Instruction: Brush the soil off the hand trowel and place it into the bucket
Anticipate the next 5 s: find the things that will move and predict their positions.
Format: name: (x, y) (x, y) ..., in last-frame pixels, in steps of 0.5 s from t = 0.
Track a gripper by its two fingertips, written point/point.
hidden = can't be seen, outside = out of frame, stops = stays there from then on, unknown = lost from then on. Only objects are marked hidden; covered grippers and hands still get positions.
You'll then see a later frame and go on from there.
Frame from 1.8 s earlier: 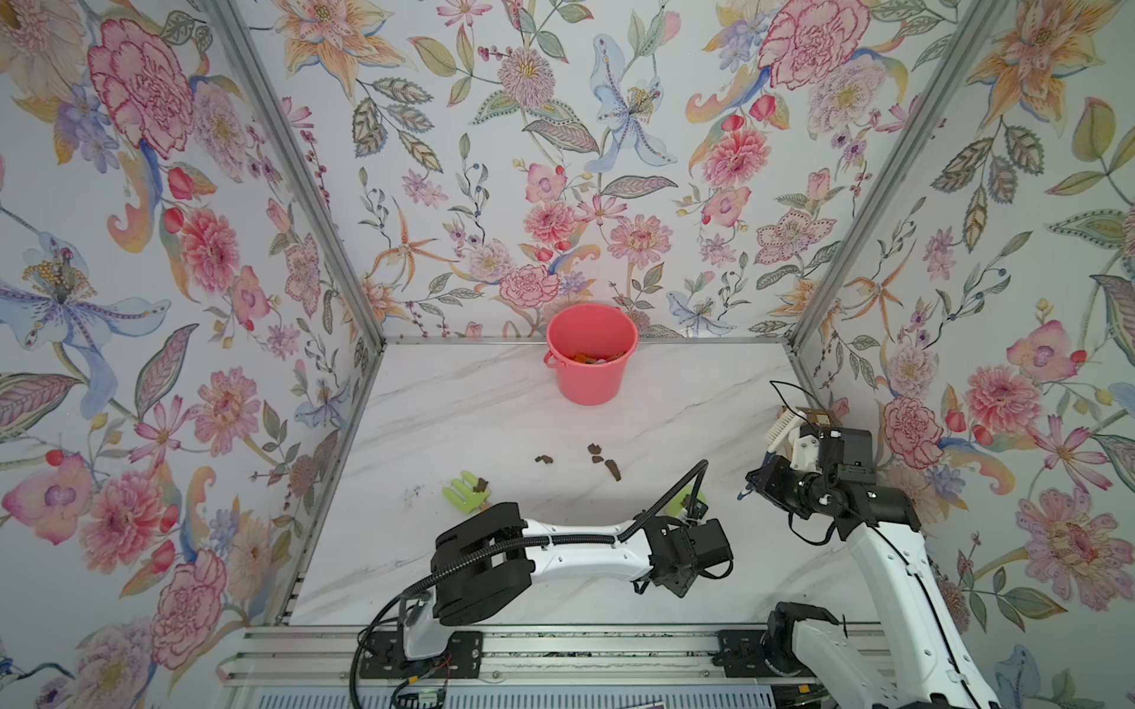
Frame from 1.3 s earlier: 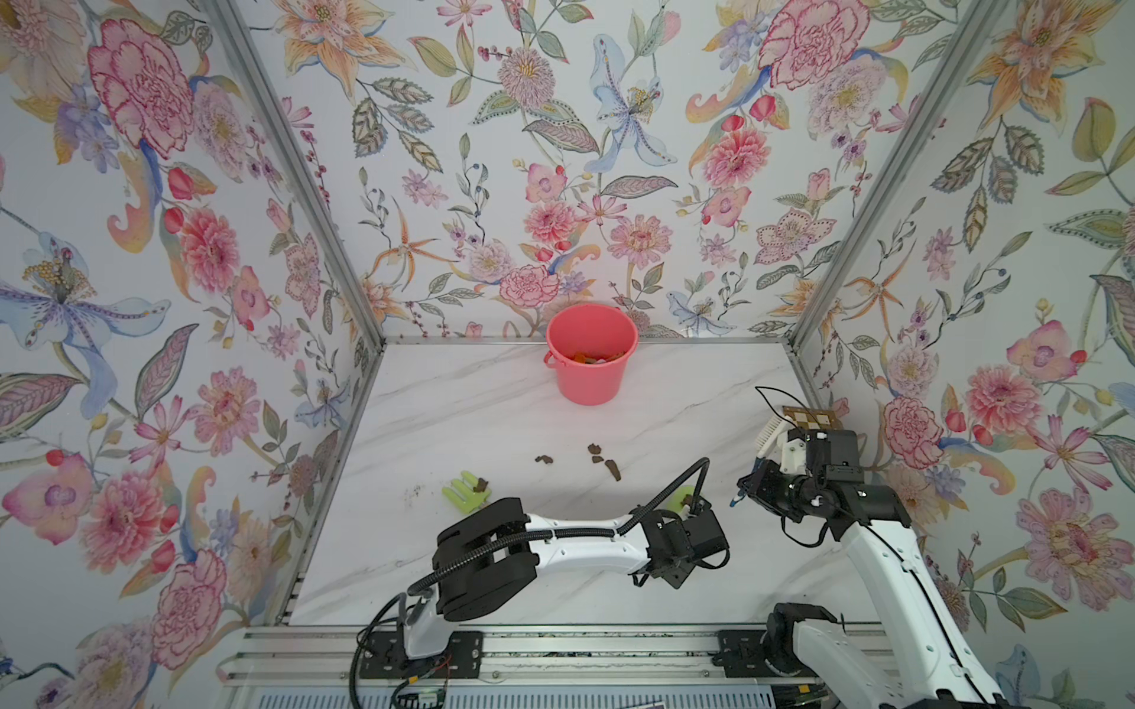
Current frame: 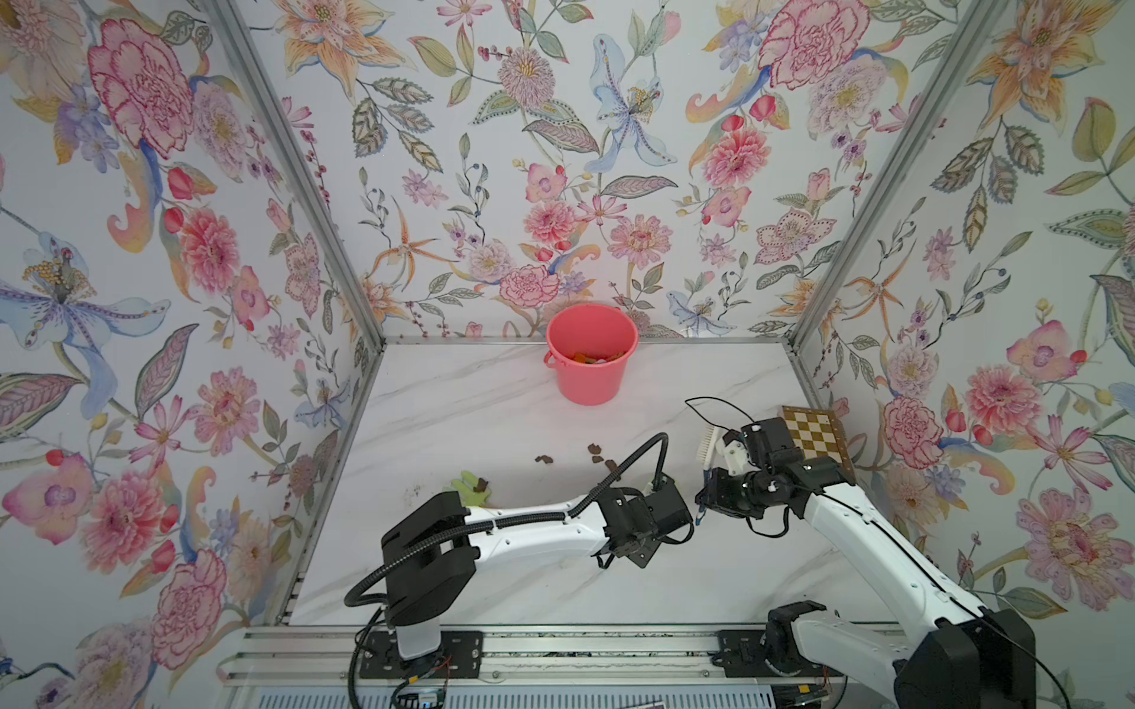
green trowel with wooden handle: hidden hidden (614, 497) (608, 490) (604, 485) (598, 476) (589, 450) (597, 434) (609, 422) (621, 412) (627, 406)
white brush with blue handle: (706, 477) (680, 491) (658, 502) (655, 489) (650, 475) (657, 464) (666, 424) (638, 432) (637, 431) (663, 421) (656, 420)
left gripper: (644, 512)/(654, 518) (626, 510)/(636, 515) (609, 508)/(619, 512) (600, 504)/(610, 508) (593, 499)/(604, 503) (586, 489)/(596, 493) (573, 454)/(578, 462) (590, 437)/(594, 444) (602, 427)/(605, 437) (613, 420)/(616, 432) (622, 414)/(624, 426)
right gripper: (699, 495)/(702, 503) (674, 506)/(679, 514) (653, 514)/(658, 521) (654, 502)/(660, 509) (648, 489)/(653, 496) (654, 479)/(659, 486) (660, 448)/(664, 455) (632, 458)/(638, 465) (632, 455)/(638, 462) (654, 444)/(659, 451) (646, 445)/(651, 452)

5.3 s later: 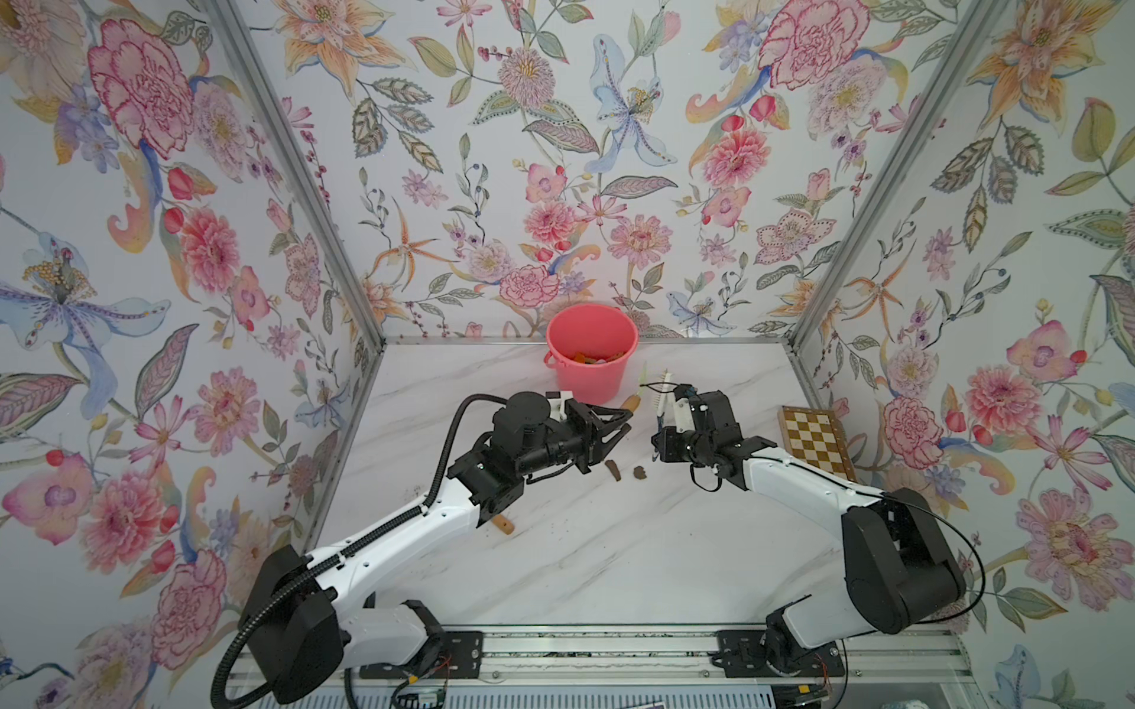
green trowel with wooden handle: (630, 402) (603, 353) (586, 335) (583, 353) (589, 358) stops
green garden fork with wooden handle: (477, 502) (477, 502) (477, 502) (477, 502) (477, 502) (477, 502) (477, 502) (477, 502) (477, 502) hidden (604, 479)
white brush with blue handle: (661, 417) (699, 390) (718, 379) (718, 385) (714, 390) (705, 396) (686, 415) (687, 420) (679, 429) (669, 444) (651, 470)
left gripper: (628, 411)/(630, 424) (599, 359)/(603, 367) (581, 339)/(586, 345) (577, 350)/(580, 359) (560, 380)/(565, 392) (521, 447)/(534, 458) (497, 512)/(511, 512) (495, 522)/(507, 513) (517, 512)/(526, 508) (560, 492)/(569, 497) (587, 484)/(596, 491)
right gripper: (654, 438)/(658, 445) (685, 412)/(688, 419) (701, 402)/(705, 409) (702, 408)/(706, 415) (699, 413)/(703, 420) (693, 419)/(696, 426) (674, 439)/(679, 446) (674, 444)/(680, 452) (670, 453)/(675, 460) (665, 465)/(670, 473) (647, 489)/(653, 497)

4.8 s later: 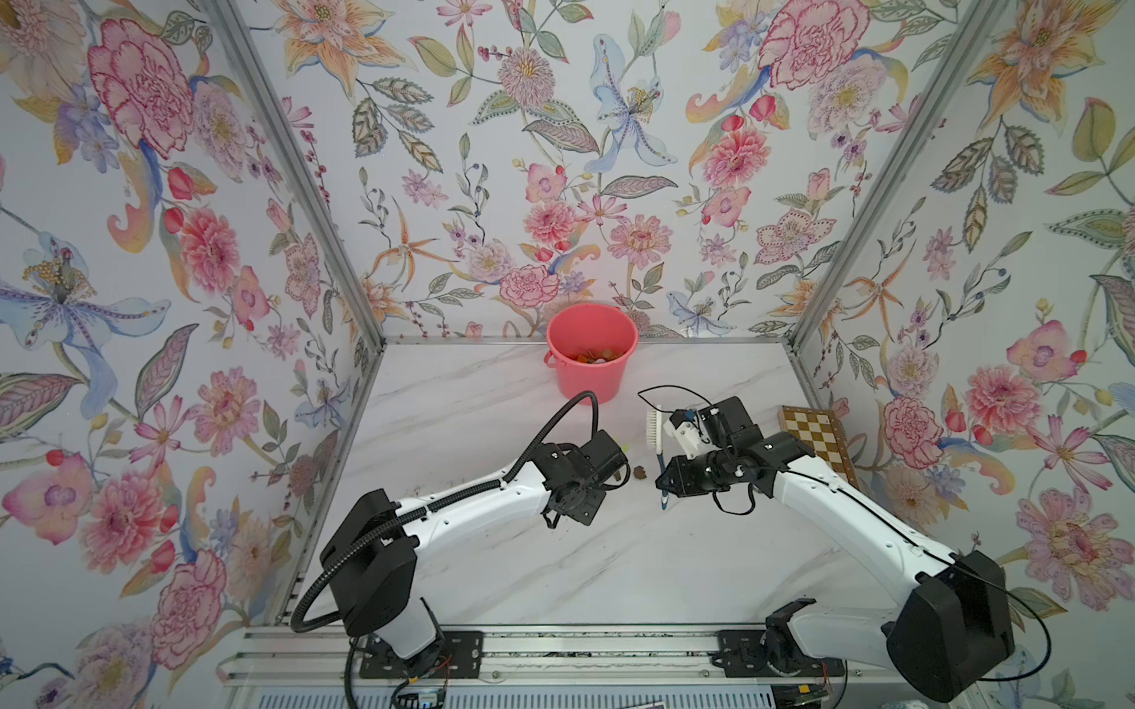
green garden fork with wooden handle: (599, 479) (608, 480) (605, 482) (603, 478) (602, 473) (599, 468) (580, 436) (592, 422) (608, 406) (625, 409) (631, 404)
white brush with blue handle: (660, 459) (642, 482) (645, 484) (642, 476) (638, 467) (642, 454) (665, 424) (644, 434) (637, 427) (654, 405) (676, 385)
left gripper: (582, 482)/(591, 489) (592, 486)/(601, 493) (594, 495)/(605, 498) (594, 491)/(605, 495) (594, 488)/(605, 492) (592, 484)/(603, 487) (566, 448)/(575, 454) (582, 436)/(587, 443) (599, 418)/(603, 425) (619, 420)/(622, 430) (624, 417)/(628, 427)
right gripper: (658, 480)/(663, 487) (635, 500)/(640, 507) (644, 500)/(649, 507) (641, 490)/(647, 497) (639, 481)/(645, 487) (644, 466)/(651, 471) (660, 447)/(665, 454) (638, 461)/(644, 468) (635, 454)/(640, 461) (648, 430)/(653, 437) (663, 411)/(670, 418)

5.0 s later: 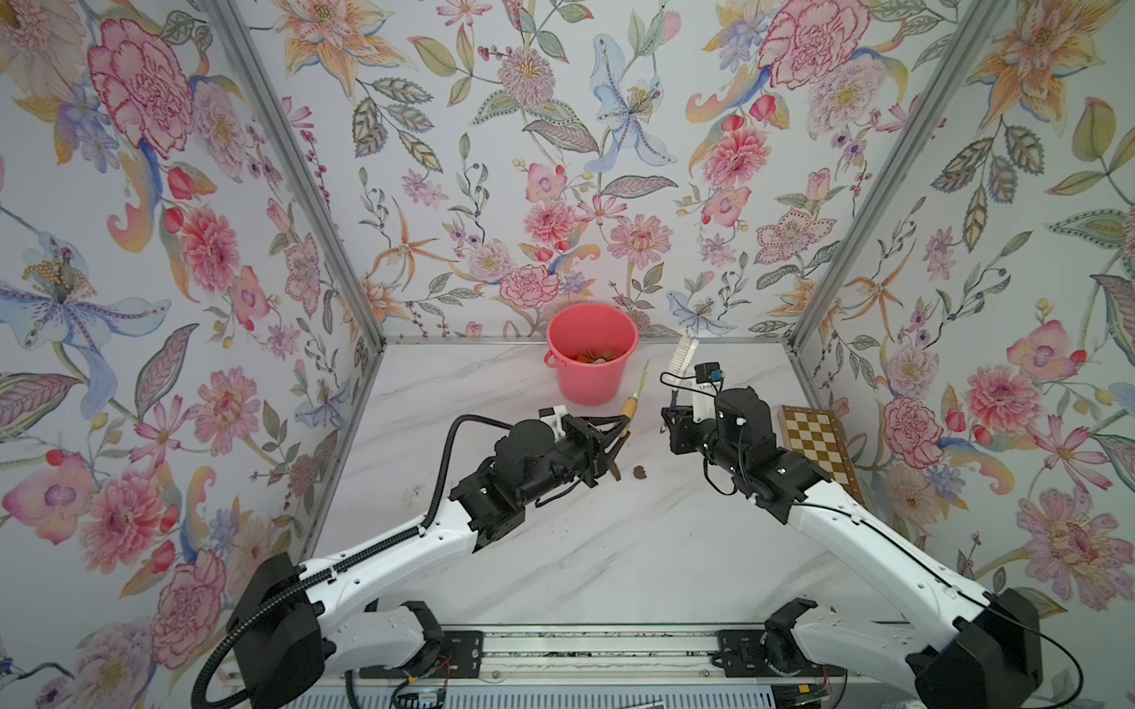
green garden fork with wooden handle: (631, 404) (631, 393) (638, 392) (636, 390) (636, 390) (637, 386) (630, 394) (591, 353) (578, 342) (580, 347) (584, 350)
white brush with blue handle: (676, 385) (644, 413) (669, 388) (654, 387) (669, 379) (655, 390) (682, 366) (703, 376) (719, 389) (732, 400) (740, 405)
left gripper: (624, 417)/(628, 427) (630, 404)/(635, 415) (635, 402)/(638, 415) (633, 402)/(637, 415) (633, 402)/(637, 415) (635, 398)/(638, 411) (627, 407)/(629, 419) (588, 363)/(593, 370) (573, 349)/(579, 356) stops
right gripper: (663, 411)/(670, 418) (638, 438)/(644, 445) (658, 413)/(665, 420) (645, 412)/(650, 419) (656, 404)/(663, 411) (644, 415)/(650, 422) (670, 386)/(675, 393) (688, 397)/(694, 404) (704, 412)/(709, 419) (717, 424)/(721, 431) (723, 428)/(728, 435)

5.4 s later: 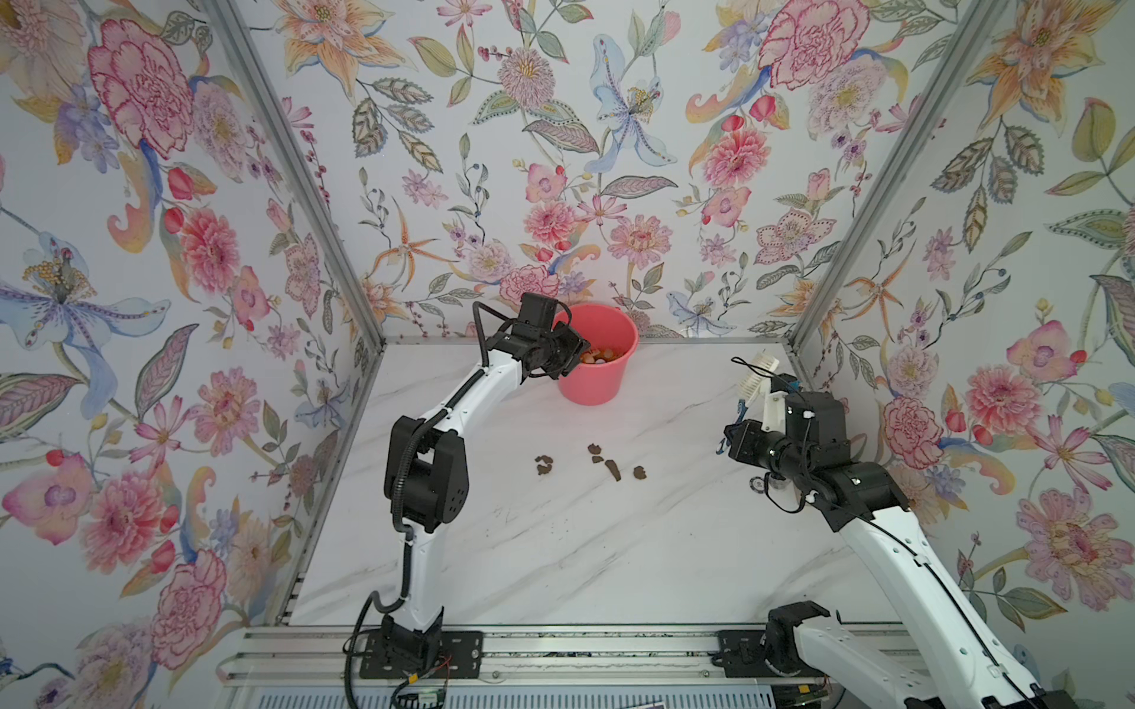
white brush with blue handle: (743, 406) (727, 413) (693, 437) (662, 480) (668, 497) stops
left gripper: (584, 340)/(578, 363) (592, 334)/(606, 345) (567, 375)/(603, 377) (519, 434)/(572, 429) (494, 446)/(548, 436) (437, 435)/(493, 418) (393, 442)/(444, 424) (390, 444)/(437, 432) (396, 434)/(443, 425) stops
right gripper: (725, 429)/(731, 436) (713, 435)/(719, 442) (684, 457)/(689, 464) (660, 496)/(667, 502) (663, 513)/(677, 515) (697, 458)/(704, 469) (748, 426)/(742, 445) (759, 430)/(748, 453) (750, 432)/(739, 458) stops

